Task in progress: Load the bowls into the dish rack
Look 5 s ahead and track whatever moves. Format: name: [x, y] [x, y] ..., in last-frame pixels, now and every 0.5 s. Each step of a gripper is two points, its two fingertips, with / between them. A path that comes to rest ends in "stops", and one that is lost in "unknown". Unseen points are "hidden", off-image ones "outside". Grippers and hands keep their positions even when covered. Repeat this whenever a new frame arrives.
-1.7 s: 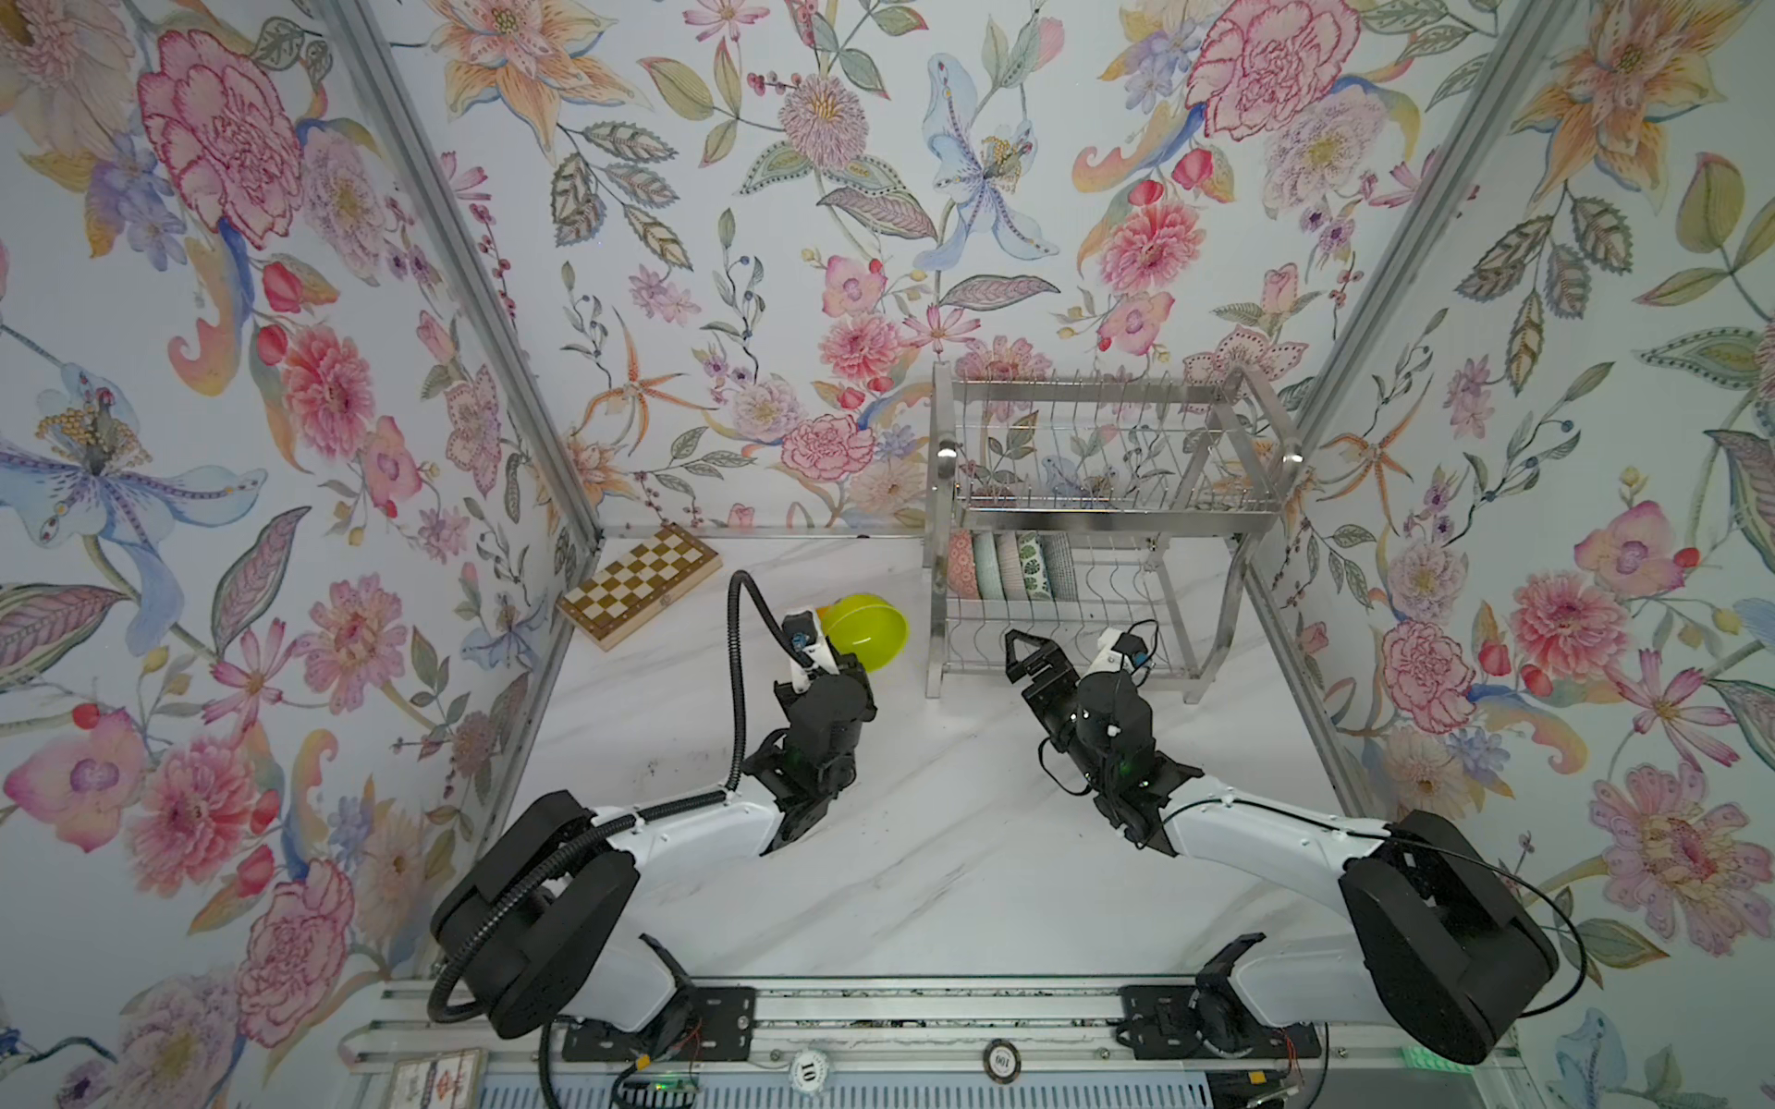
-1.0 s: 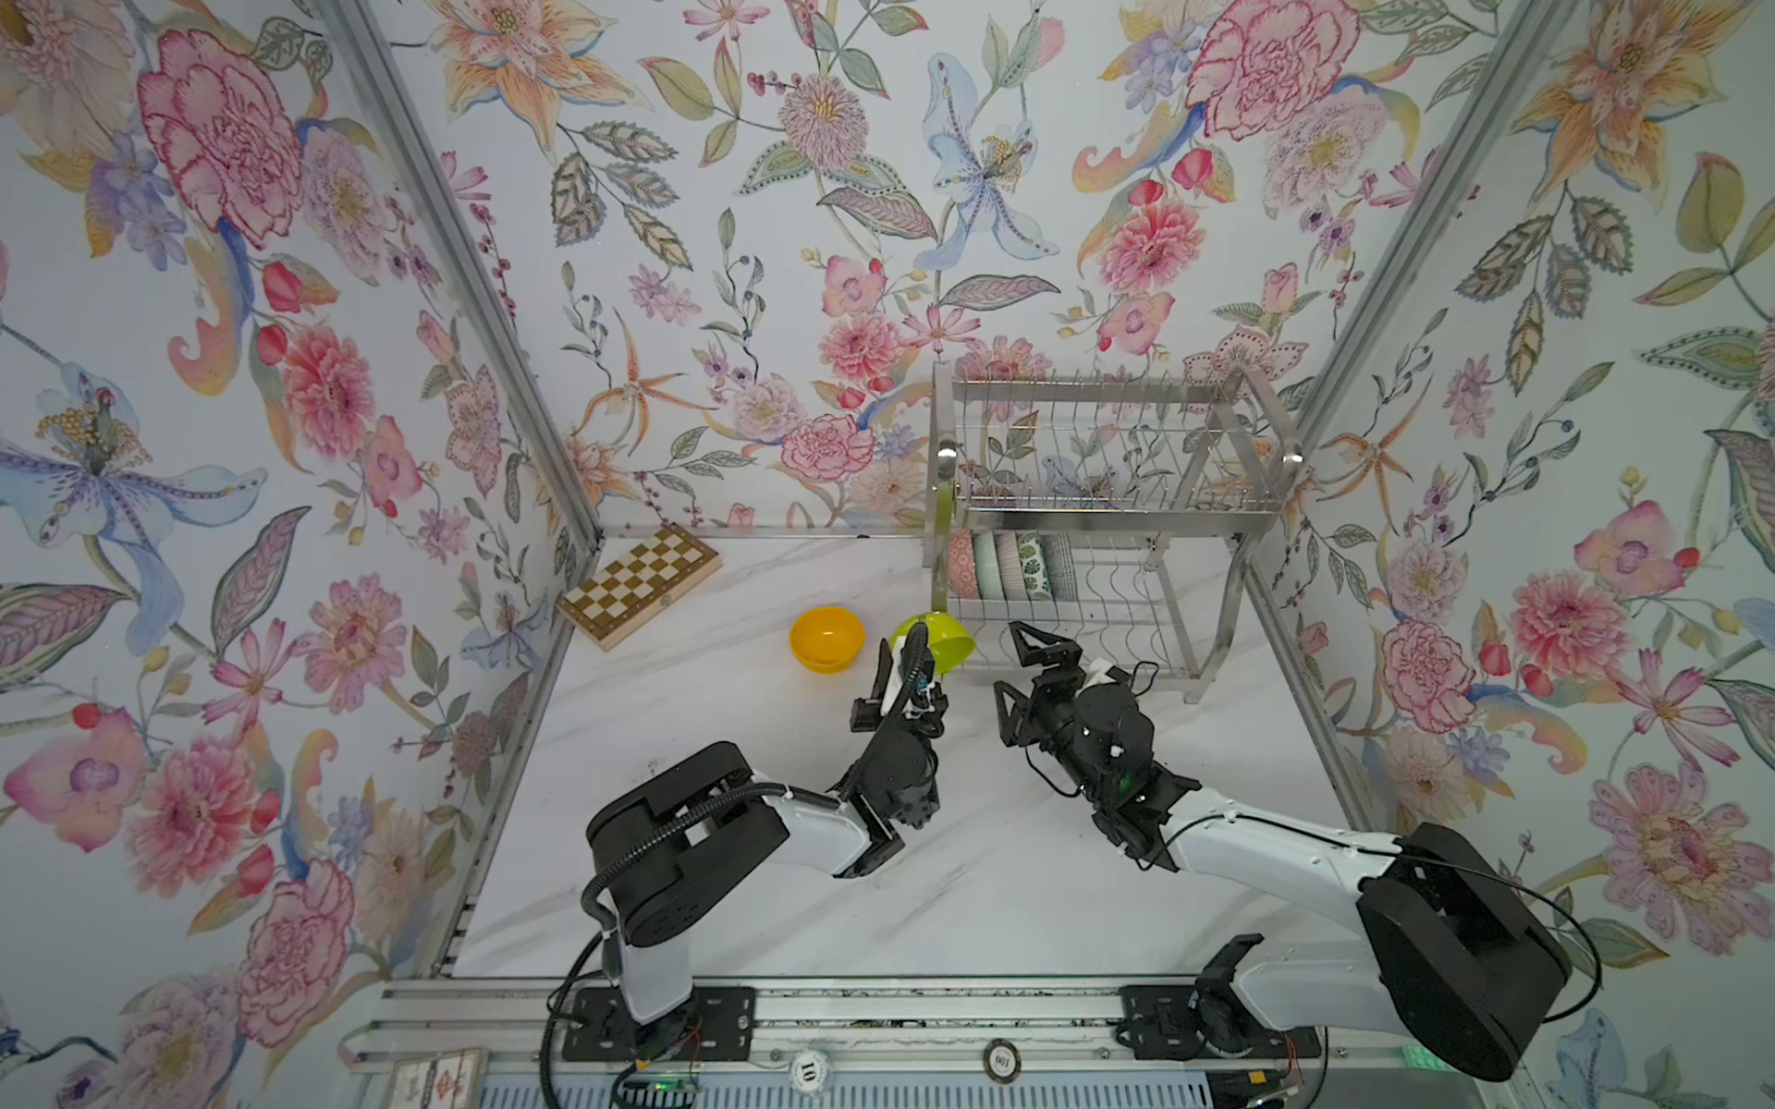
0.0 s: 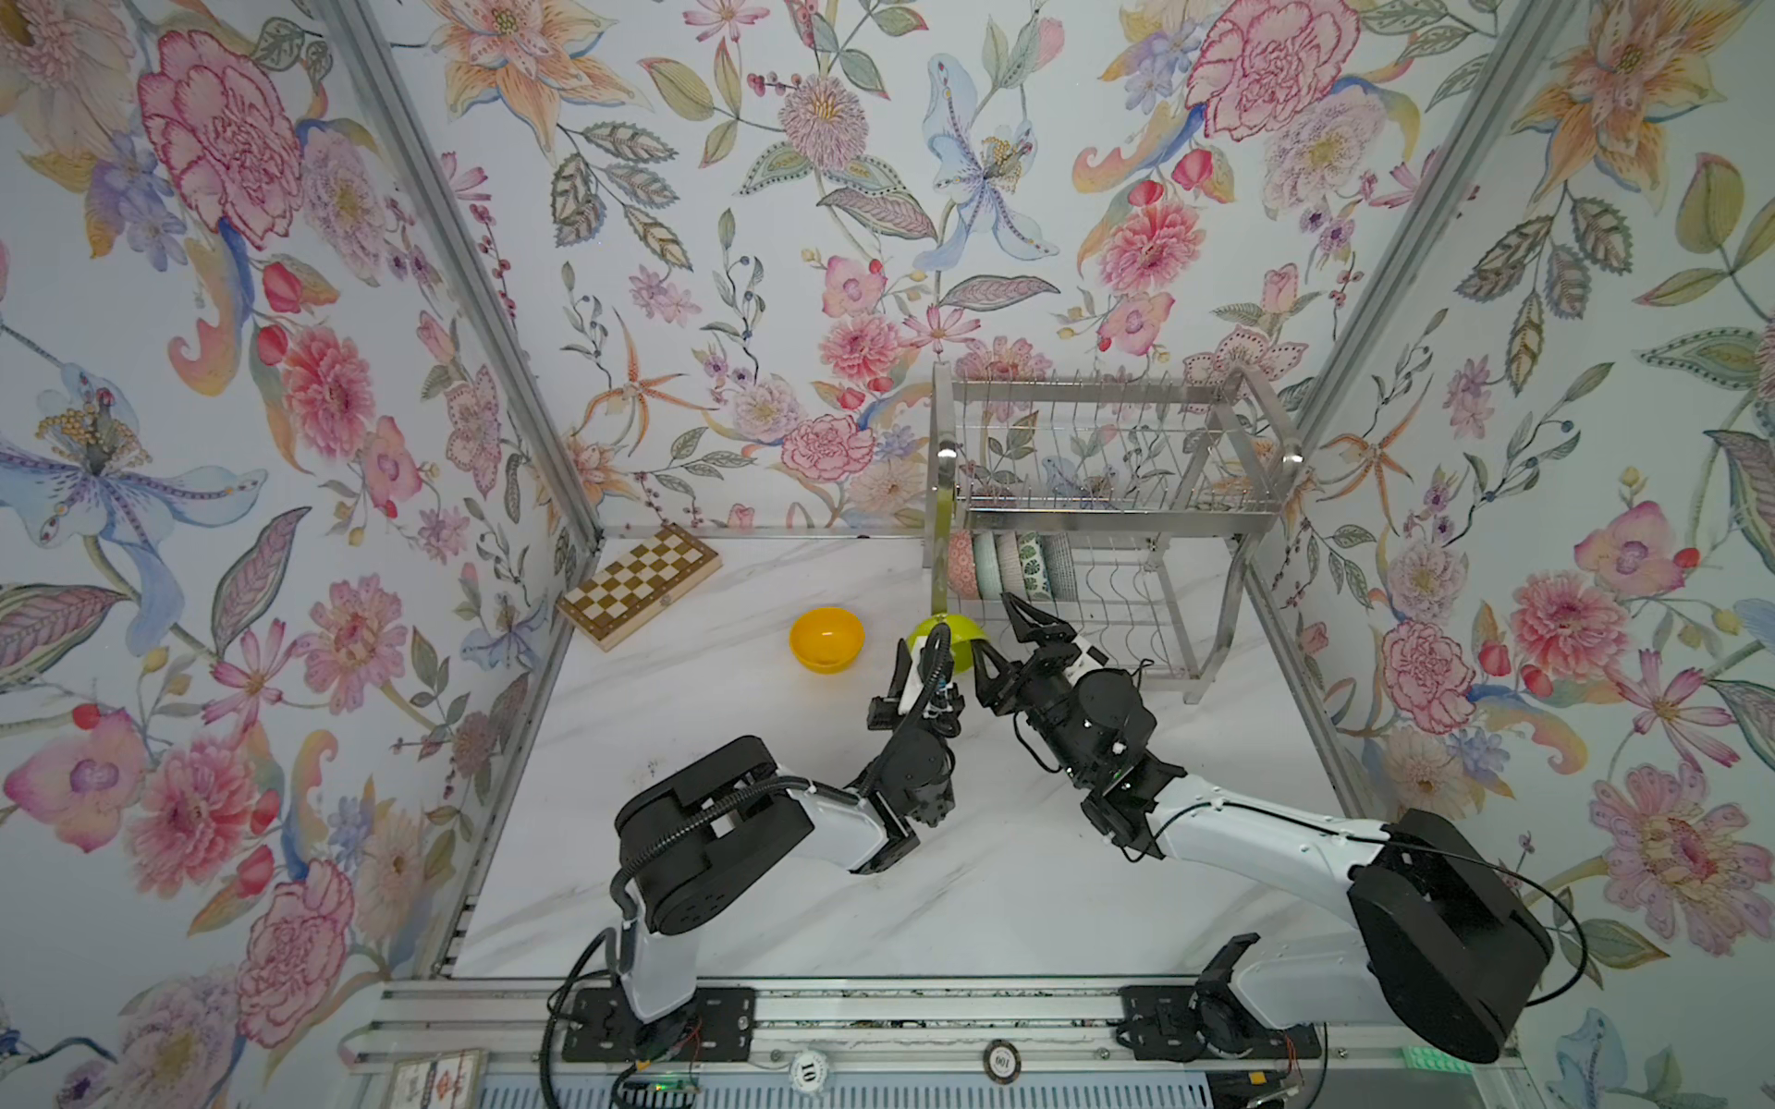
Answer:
lime green bowl: [949, 646] [949, 644] [946, 640] [946, 639] [959, 632] [1012, 629] [1065, 627] [1118, 596] [1120, 580] [1120, 568] [1114, 563]
robot's left gripper: [904, 643]/[910, 643] [911, 646]/[918, 646] [909, 642]/[915, 642] [909, 641]/[915, 641] [908, 649]/[940, 652] [893, 641]/[972, 653] [935, 640]/[1010, 669] [969, 626]/[1041, 654] [988, 623]/[1059, 649] [1001, 612]/[1071, 640] [1016, 603]/[1082, 635]
robot's right gripper: [1004, 595]/[975, 637] [982, 596]/[964, 620] [964, 612]/[962, 614] [964, 610]/[962, 613] [975, 602]/[973, 604] [1019, 595]/[1017, 598] [1075, 596]/[1075, 599] [1106, 573]/[1107, 574] [1105, 562]/[1106, 564] [1108, 546]/[1109, 547] [1101, 545]/[1101, 546]

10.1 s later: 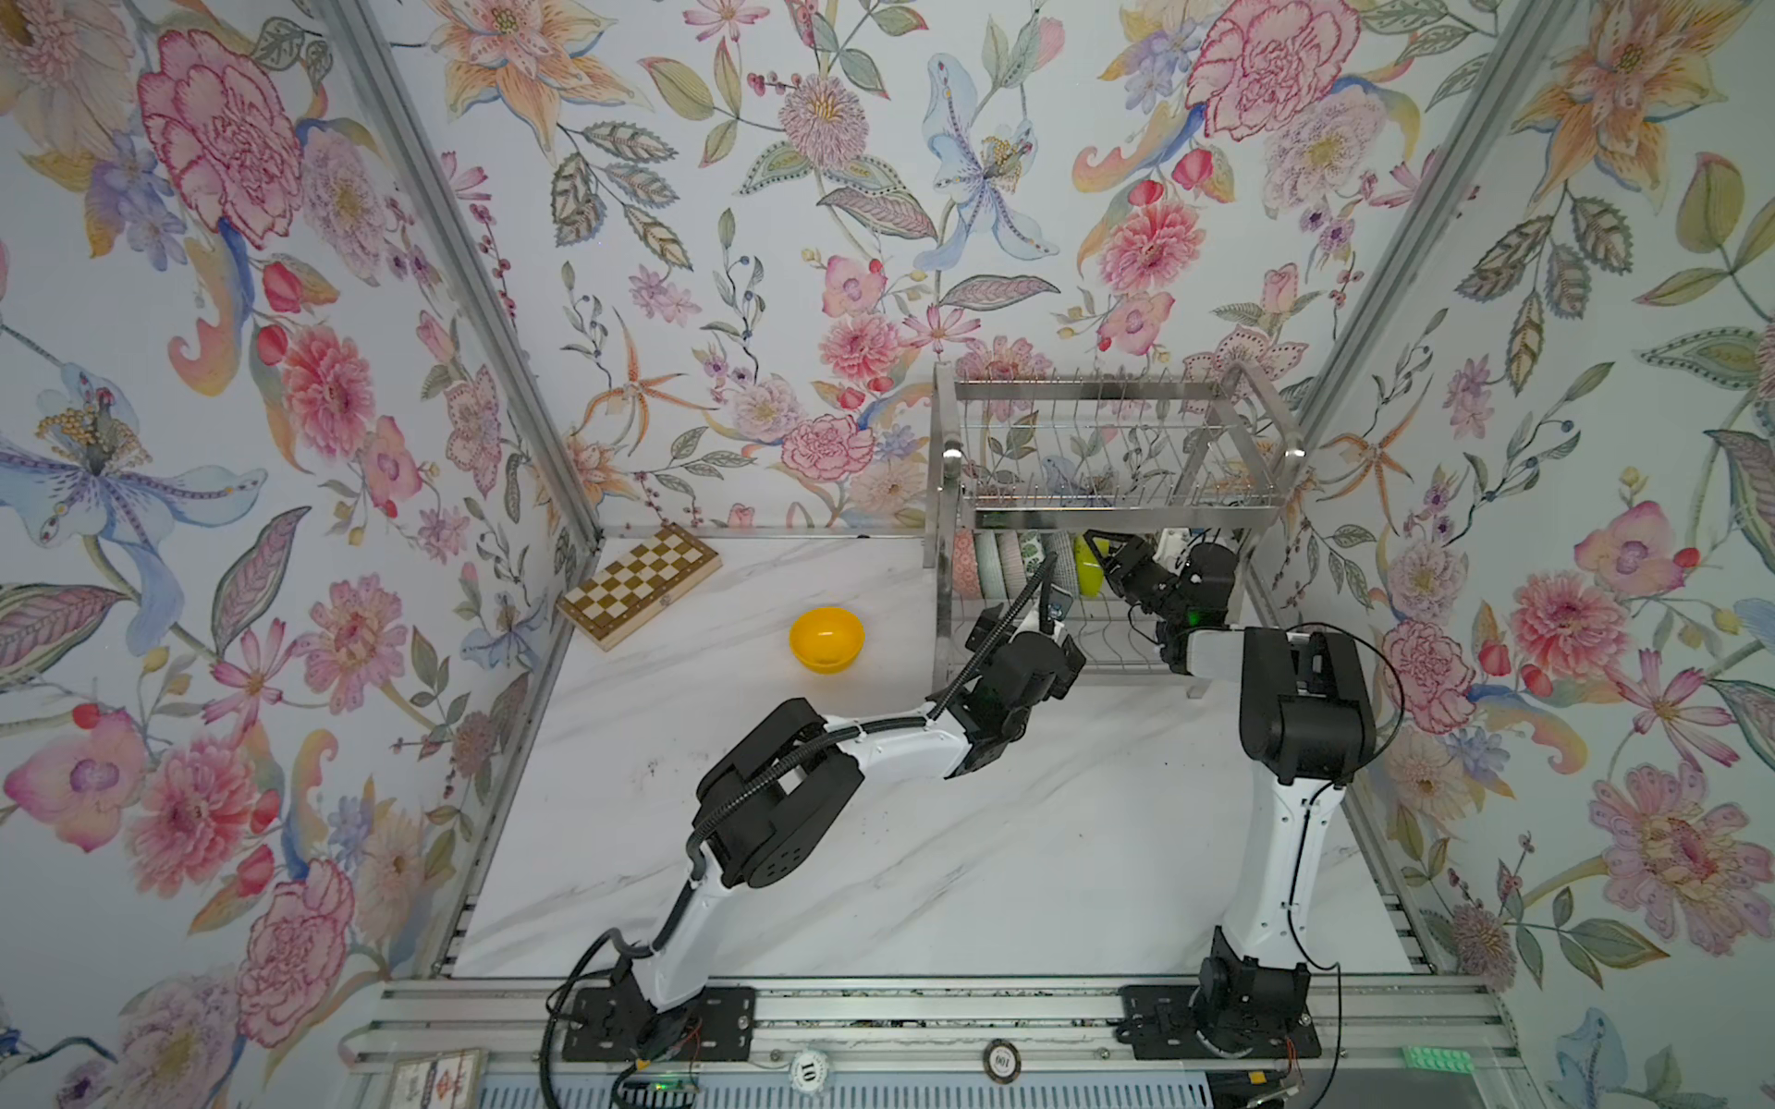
orange bowl: [826, 638] [826, 638] [826, 638] [826, 638] [826, 638] [826, 638] [826, 638] [833, 642] [833, 663] [904, 688] [965, 743]
robot's left gripper: [1003, 607]/[1066, 638] [1002, 608]/[1066, 638] [992, 615]/[1056, 644] [969, 622]/[1038, 649] [922, 642]/[994, 669] [771, 658]/[837, 646] [787, 671]/[831, 647] [807, 665]/[824, 653] [806, 681]/[810, 679] [864, 689]/[868, 688] [922, 736]/[927, 736]
robot's right gripper: [1087, 533]/[1093, 546] [1092, 521]/[1105, 540] [1089, 540]/[1112, 565] [1070, 569]/[1112, 587] [1028, 637]/[1083, 640] [950, 661]/[1014, 639] [907, 692]/[970, 657] [918, 687]/[984, 656] [931, 676]/[1000, 651] [965, 663]/[1033, 652] [1006, 665]/[1068, 669]

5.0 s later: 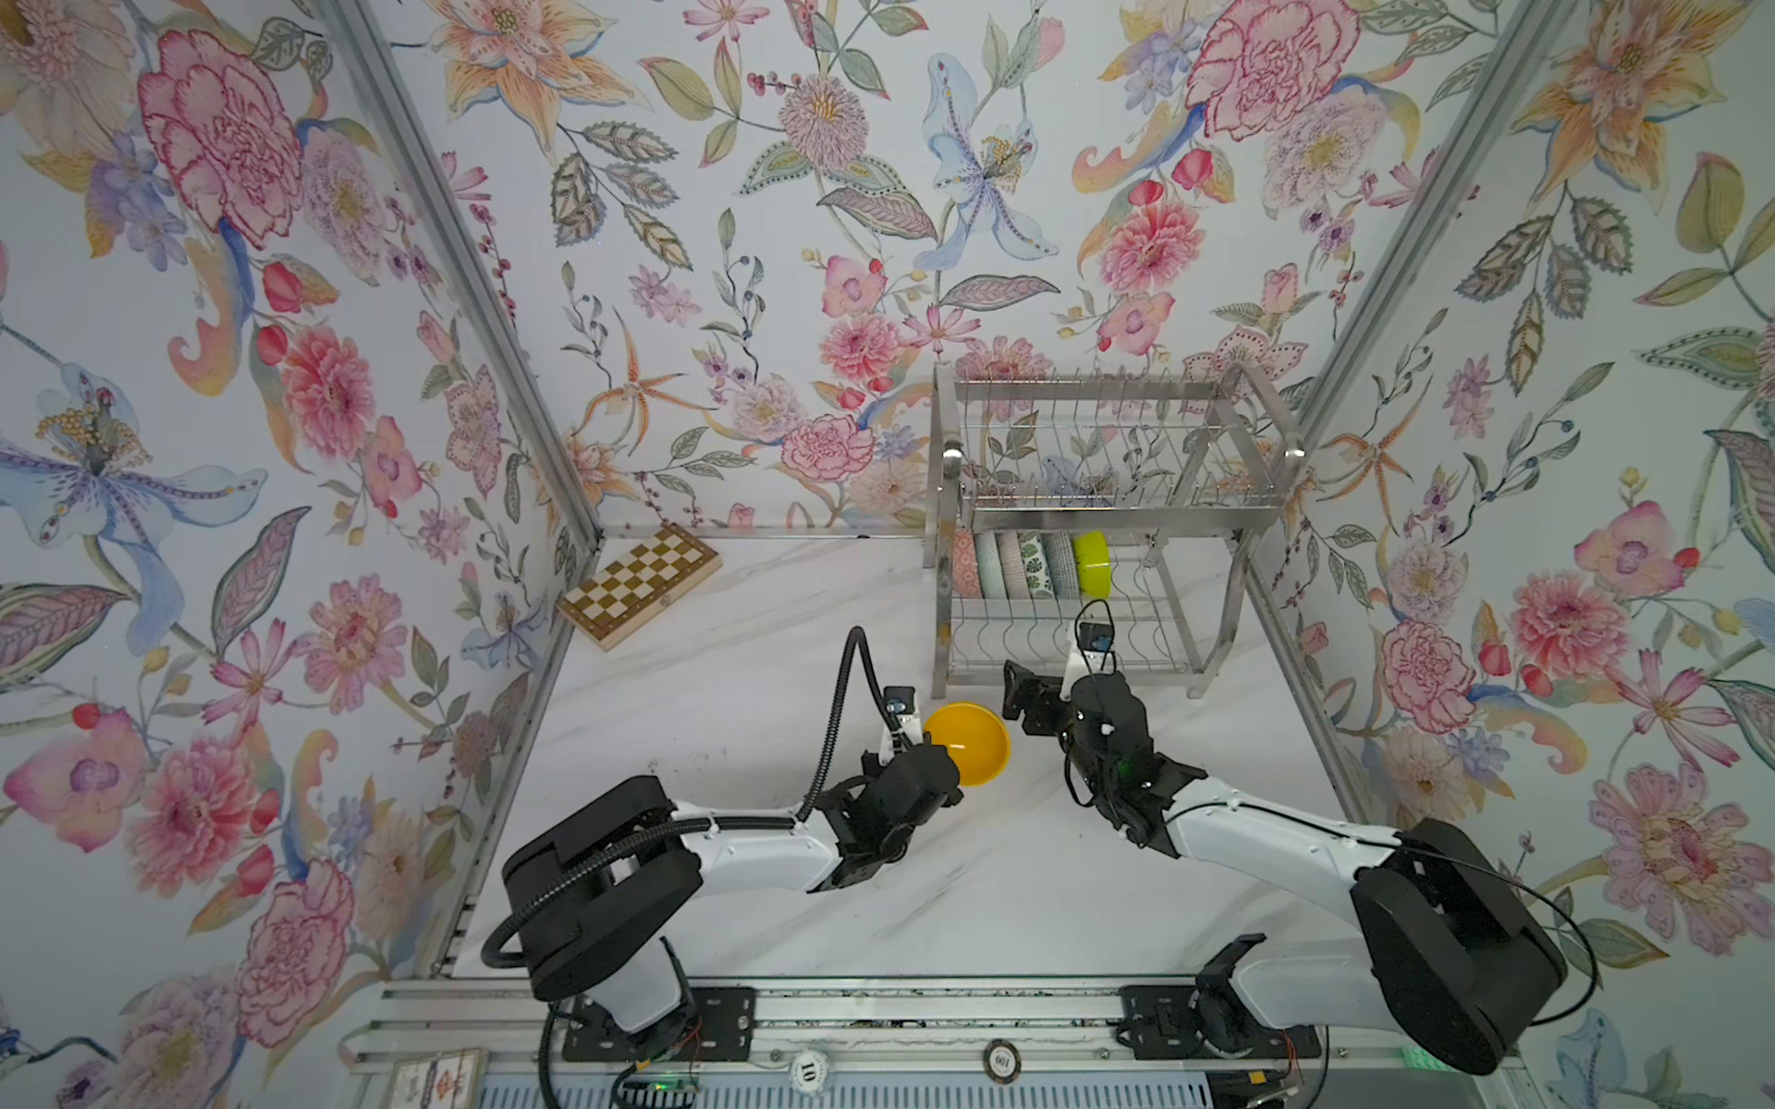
orange bowl: [965, 743] [993, 715] [1009, 696] [1034, 668] [1023, 665] [1001, 668] [998, 632] [1015, 621] stops
robot's left gripper: [922, 736]/[927, 736] [951, 711]/[956, 711] [965, 692]/[970, 693] [954, 686]/[1005, 688] [982, 681]/[1007, 681] [968, 668]/[974, 667] [957, 636]/[963, 635] [968, 623]/[975, 623] stops
robot's right gripper: [1006, 665]/[1068, 669] [1021, 694]/[1068, 698] [1028, 695]/[1037, 696] [1054, 666]/[1058, 668] [1038, 666]/[1042, 667] [1021, 660]/[1053, 671] [1109, 597]/[1112, 639] [1097, 588]/[1067, 639] [1085, 588]/[1047, 633] [1056, 592]/[1030, 617] [1042, 592]/[1038, 595]

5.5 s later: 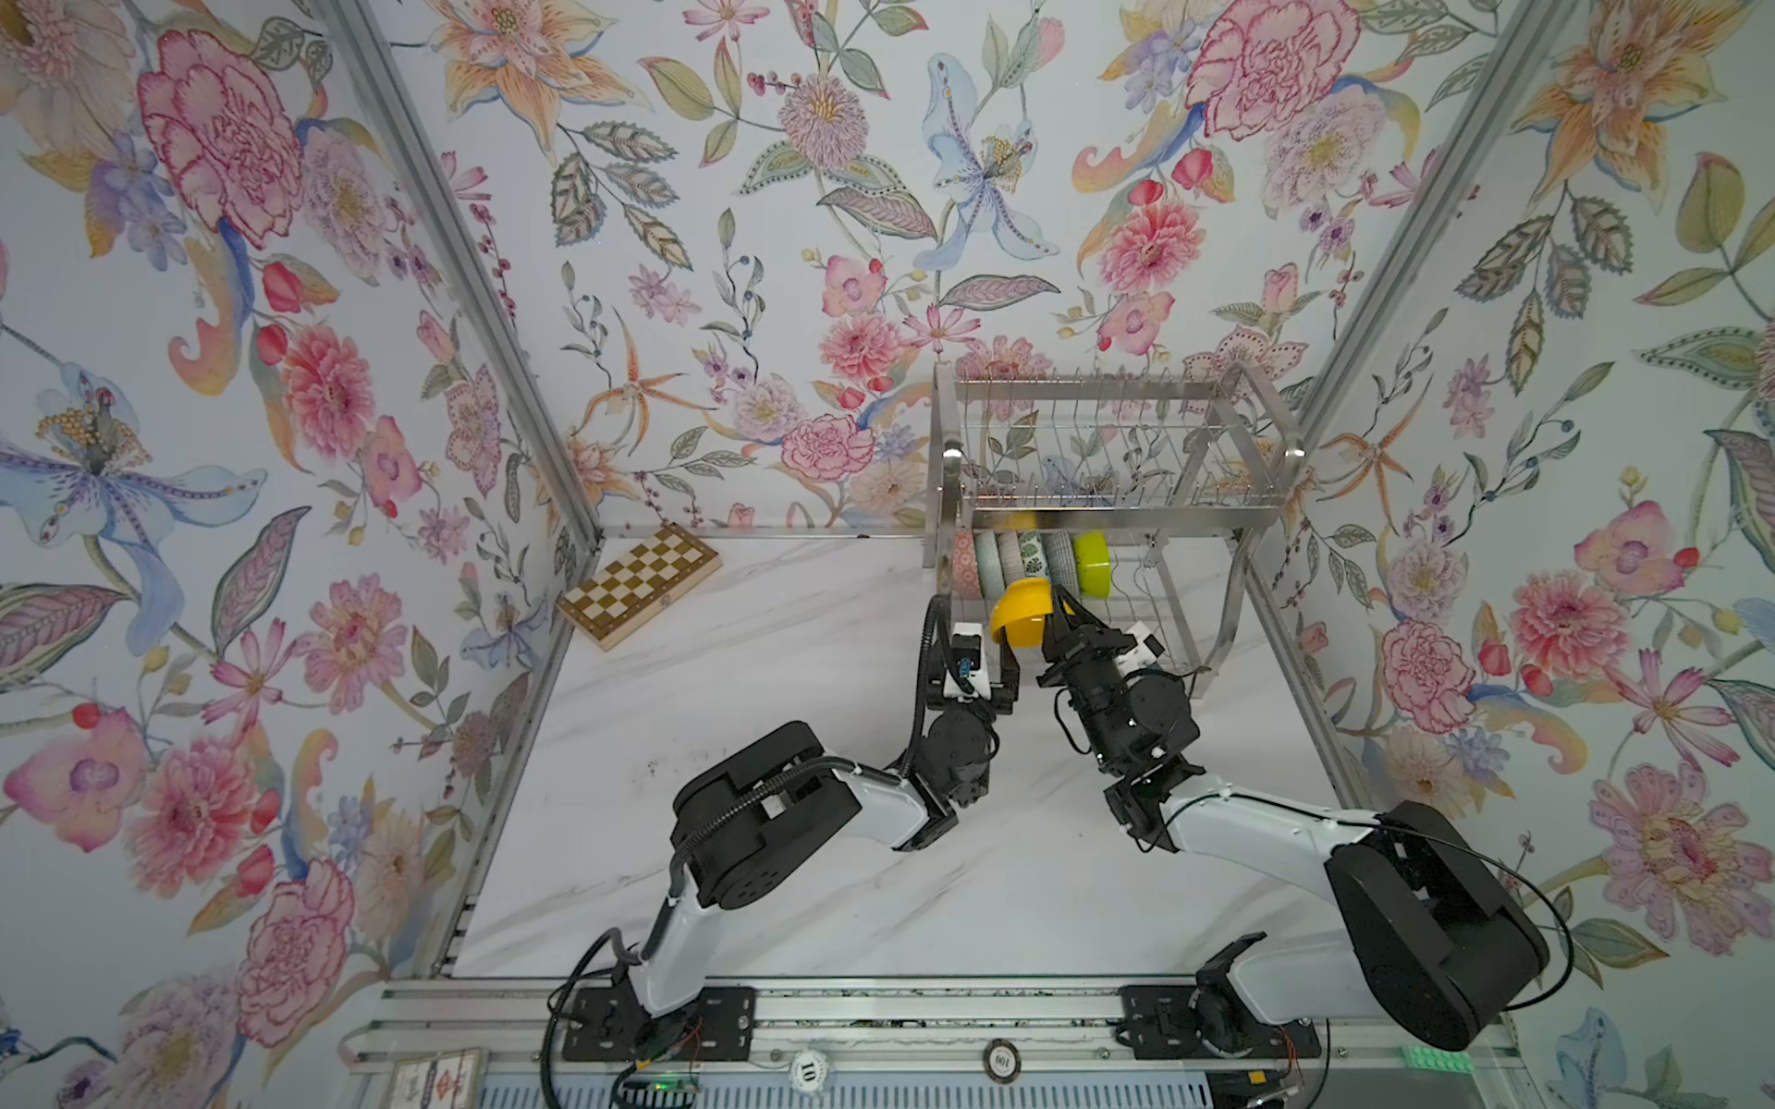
orange bowl: [1032, 615] [1115, 612] [1184, 619] [1166, 611] [1159, 598] [1154, 591] [1151, 580] [1146, 566] [1142, 564] [1134, 561] [1126, 560]
robot's left gripper: [946, 627]/[1000, 629] [943, 629]/[1018, 640] [974, 621]/[1047, 645] [1006, 607]/[1075, 637] [1010, 611]/[1076, 641] [995, 605]/[1062, 629] [978, 606]/[1043, 625] stops
robot's right gripper: [1056, 587]/[1053, 590] [1124, 575]/[1122, 577] [1180, 586]/[1180, 588] [1139, 588]/[1140, 590] [1129, 578]/[1131, 580] [1120, 572]/[1123, 574] [1120, 562]/[1123, 563] [1118, 547]/[1120, 548] stops

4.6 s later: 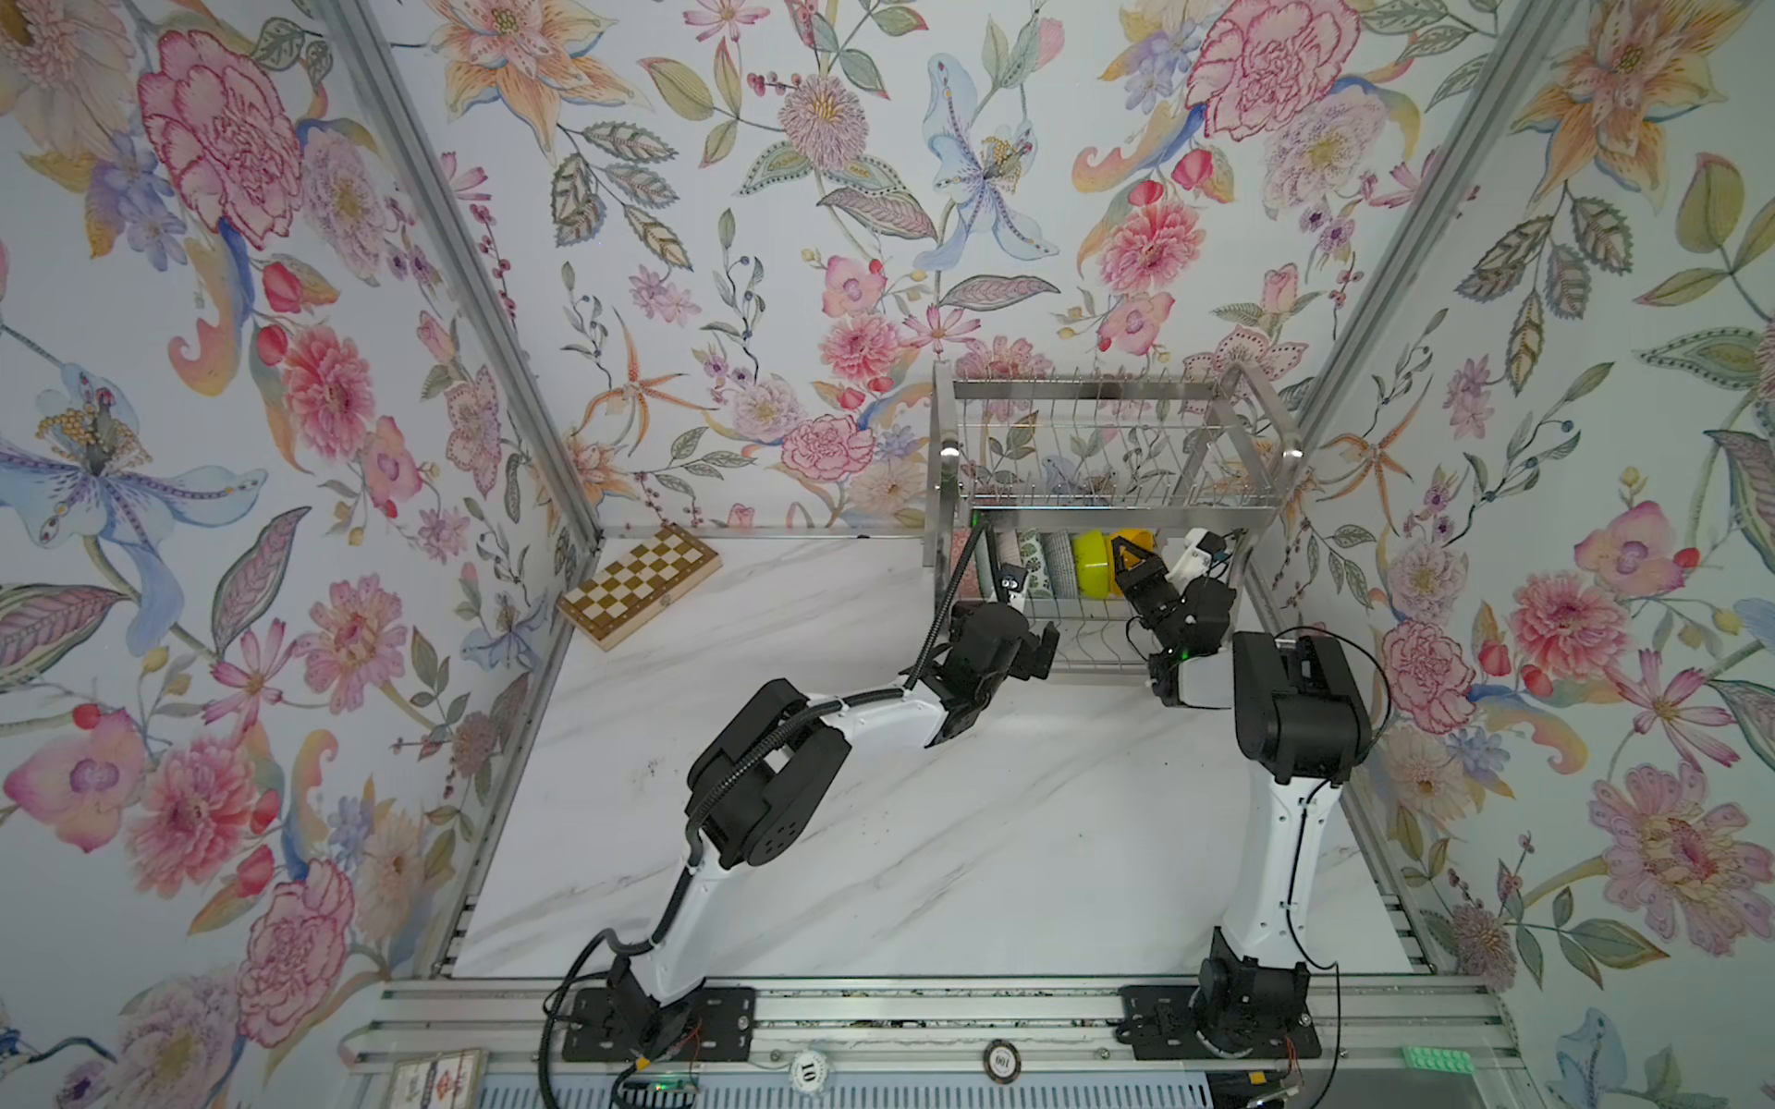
lime green bowl: [1093, 563] [1093, 563] [1093, 563] [1087, 571] [1072, 594] stops
orange bowl: [1132, 560] [1125, 560] [1120, 560] [1118, 572] [1105, 597] [1101, 602] [1101, 602] [1106, 605] stops
metal dish rack: [1104, 527] [1104, 527] [1104, 527] [1095, 535] [1072, 558] stops
robot's left gripper: [984, 603]/[1047, 623] [984, 602]/[1047, 622] [985, 602]/[1048, 622] [968, 609]/[1031, 626] [911, 610]/[974, 621] [929, 622]/[990, 635] [966, 628]/[1028, 647] [959, 642]/[1021, 661] stops
robot's right gripper: [1116, 538]/[1118, 542] [1116, 536]/[1118, 539] [1127, 537]/[1133, 545] [1115, 566]/[1134, 582] [1061, 587]/[1106, 605] [1058, 628]/[1113, 648] [1080, 617]/[1120, 657] [1096, 603]/[1122, 647] [1101, 601]/[1125, 651] [1111, 617]/[1116, 666] [1117, 626]/[1115, 654]

